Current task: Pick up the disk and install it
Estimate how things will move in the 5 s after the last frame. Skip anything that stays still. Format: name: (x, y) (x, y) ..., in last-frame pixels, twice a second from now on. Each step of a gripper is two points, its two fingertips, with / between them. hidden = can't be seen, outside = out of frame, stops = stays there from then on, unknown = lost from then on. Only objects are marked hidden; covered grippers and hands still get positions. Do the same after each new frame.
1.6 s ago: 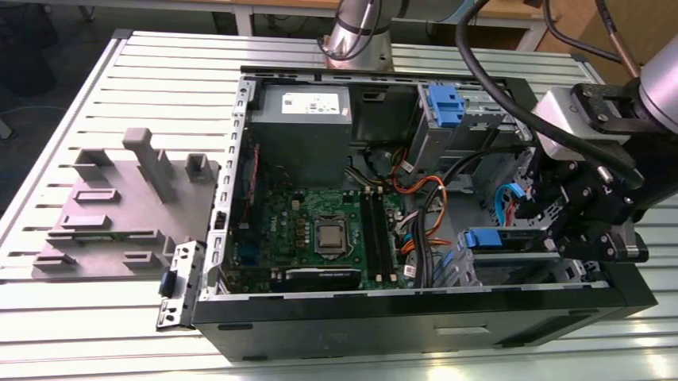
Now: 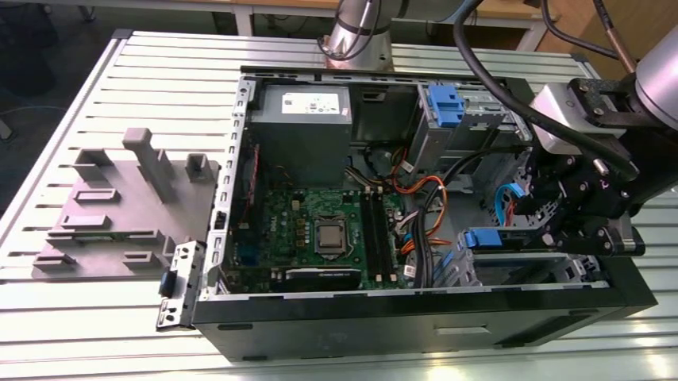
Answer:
black two-finger gripper: (515, 208)/(523, 242) (516, 207)/(525, 240) (517, 205)/(527, 238) (518, 203)/(528, 236) (519, 202)/(530, 233) (520, 200)/(530, 231) (520, 199)/(531, 229) (519, 194)/(530, 223) (518, 189)/(529, 218) stops

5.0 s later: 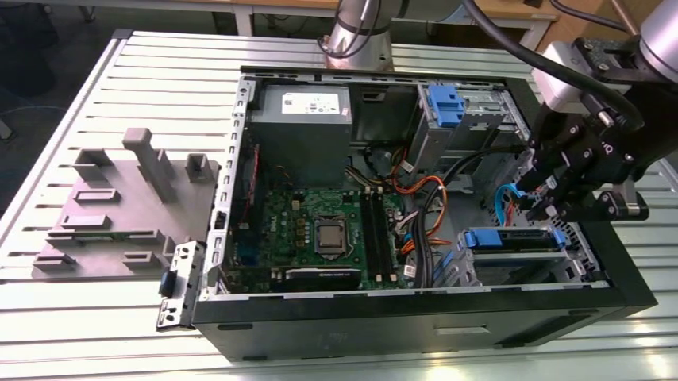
black two-finger gripper: (517, 186)/(528, 215) (514, 192)/(525, 219) (513, 194)/(523, 221) (513, 194)/(523, 221) (514, 196)/(522, 219) (514, 198)/(522, 216) (515, 201)/(521, 213) stops

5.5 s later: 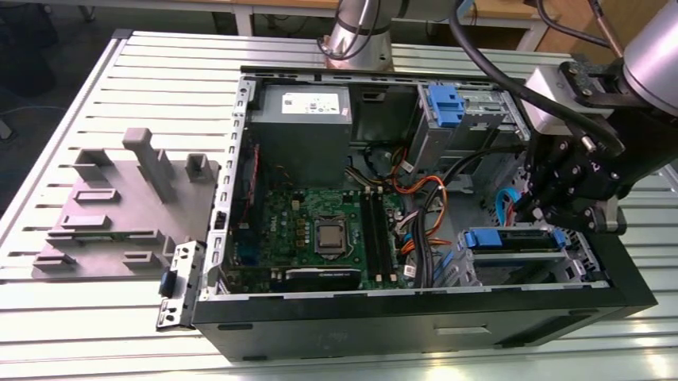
black two-finger gripper: (514, 206)/(518, 216) (514, 210)/(518, 219) (515, 213)/(519, 223) (515, 217)/(519, 226) stops

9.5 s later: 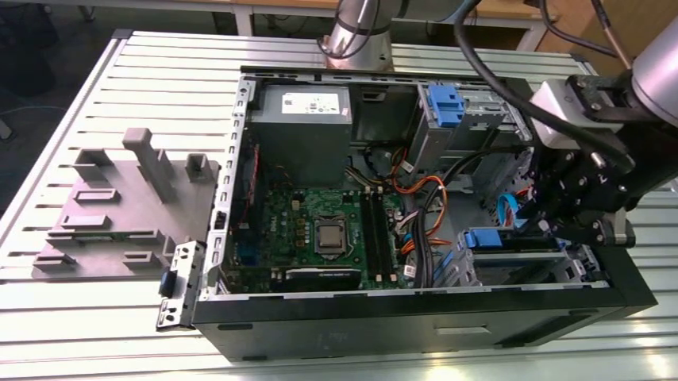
black two-finger gripper: (517, 214)/(523, 232) (522, 210)/(528, 228) (525, 207)/(531, 225) (525, 207)/(532, 225) (526, 206)/(532, 224) (527, 205)/(533, 223) (527, 205)/(533, 223) (527, 205)/(534, 223) (530, 205)/(536, 223) stops

